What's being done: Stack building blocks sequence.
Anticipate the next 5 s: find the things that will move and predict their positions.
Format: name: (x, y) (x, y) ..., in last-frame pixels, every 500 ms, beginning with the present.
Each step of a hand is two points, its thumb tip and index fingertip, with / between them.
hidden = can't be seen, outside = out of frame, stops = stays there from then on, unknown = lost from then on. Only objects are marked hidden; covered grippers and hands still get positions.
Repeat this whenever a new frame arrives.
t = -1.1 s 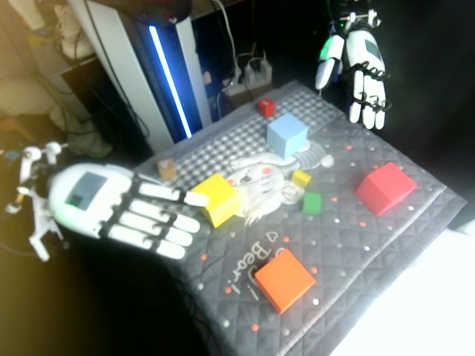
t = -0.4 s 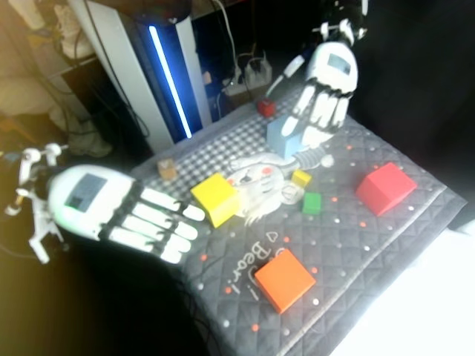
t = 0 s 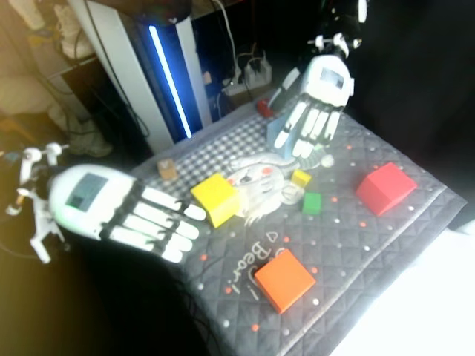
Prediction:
light blue cube: (287, 136) (288, 136) (381, 133) (399, 155) (404, 161) (402, 168) (401, 170) (400, 170) (402, 171) stops
left robot hand: (160, 205)/(206, 216) (160, 206)/(204, 217) (160, 208)/(204, 220) (160, 209)/(204, 221) (163, 208)/(207, 219) (163, 208)/(207, 220) (163, 208)/(207, 220) (163, 208)/(207, 220) (163, 208)/(208, 218) (167, 203)/(213, 211) (186, 185)/(234, 180)
right robot hand: (268, 107)/(277, 147) (276, 117)/(280, 149) (355, 119)/(394, 142) (372, 139)/(416, 168) (378, 145)/(421, 175) (377, 152)/(420, 184) (376, 154)/(421, 187) (371, 153)/(429, 190) (364, 150)/(435, 189) (350, 136)/(439, 166) (315, 93)/(408, 94)

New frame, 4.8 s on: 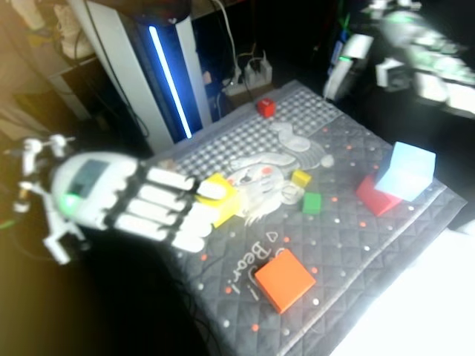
large yellow cube: (217, 200) (217, 200) (218, 199) (254, 214) (280, 243) (291, 260) (294, 260) (296, 259) (295, 260) stops
left robot hand: (177, 193)/(225, 193) (199, 173)/(249, 160) (204, 191)/(247, 191) (237, 205)/(292, 199) (263, 228)/(329, 246) (274, 242)/(341, 276) (277, 243)/(341, 276) (280, 239)/(345, 272) (281, 234)/(348, 268) (282, 230)/(351, 265) (283, 228)/(353, 263)
right robot hand: (327, 99)/(438, 102) (295, 82)/(362, 84) (302, 90)/(370, 97) (302, 92)/(370, 100) (300, 93)/(367, 103) (299, 93)/(364, 104) stops

